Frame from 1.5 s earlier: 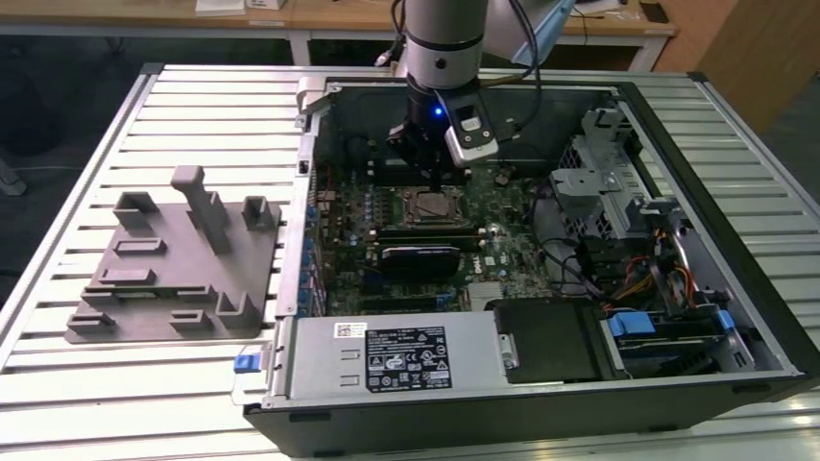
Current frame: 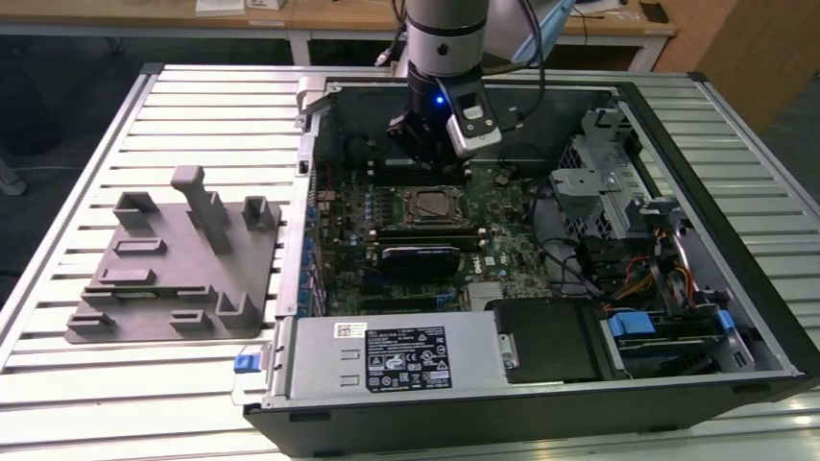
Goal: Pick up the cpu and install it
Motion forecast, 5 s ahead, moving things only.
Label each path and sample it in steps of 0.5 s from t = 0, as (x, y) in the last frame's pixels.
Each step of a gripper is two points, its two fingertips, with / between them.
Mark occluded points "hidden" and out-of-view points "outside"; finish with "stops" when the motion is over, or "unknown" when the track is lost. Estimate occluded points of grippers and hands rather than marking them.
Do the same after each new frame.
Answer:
gripper: (436, 186)/(435, 186) (436, 185)/(435, 185) (436, 185)/(435, 185) (435, 190)/(435, 190) (436, 198)/(436, 198) (437, 208)/(437, 208) (437, 212)/(437, 212) (437, 212)/(437, 212) (436, 213)/(436, 213) (432, 214)/(431, 214) (428, 213)/(428, 213)

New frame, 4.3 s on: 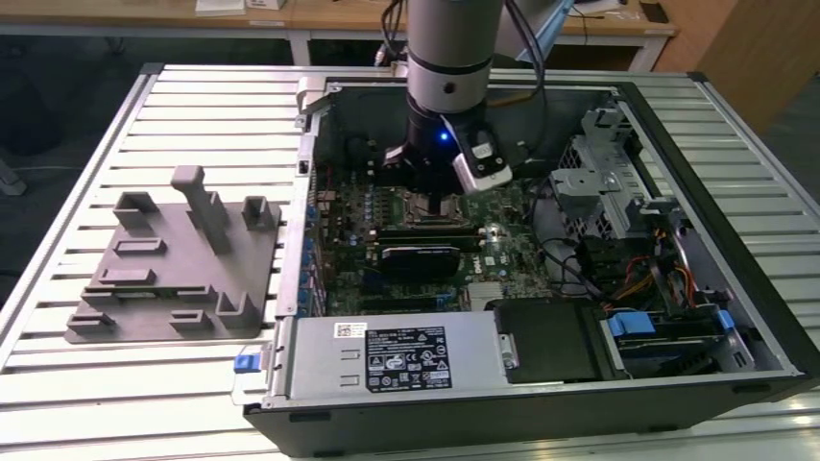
gripper: (434, 214)/(433, 214) (429, 213)/(429, 213) (427, 215)/(426, 215) (425, 218)/(424, 218) (422, 219)/(421, 219) (419, 221)/(418, 221) (418, 224)/(417, 224) (415, 225)/(415, 225) stops

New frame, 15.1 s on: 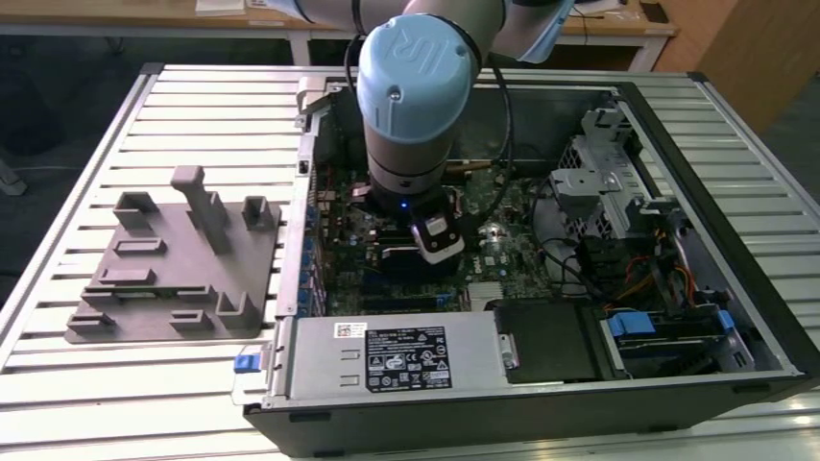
gripper: (402, 226)/(402, 226) (402, 223)/(402, 223) (403, 219)/(402, 219) (403, 216)/(403, 216) (404, 222)/(404, 222) (405, 225)/(404, 224) (406, 220)/(406, 220) (412, 218)/(412, 218) (422, 219)/(421, 219) (429, 219)/(429, 219) (433, 218)/(432, 218)

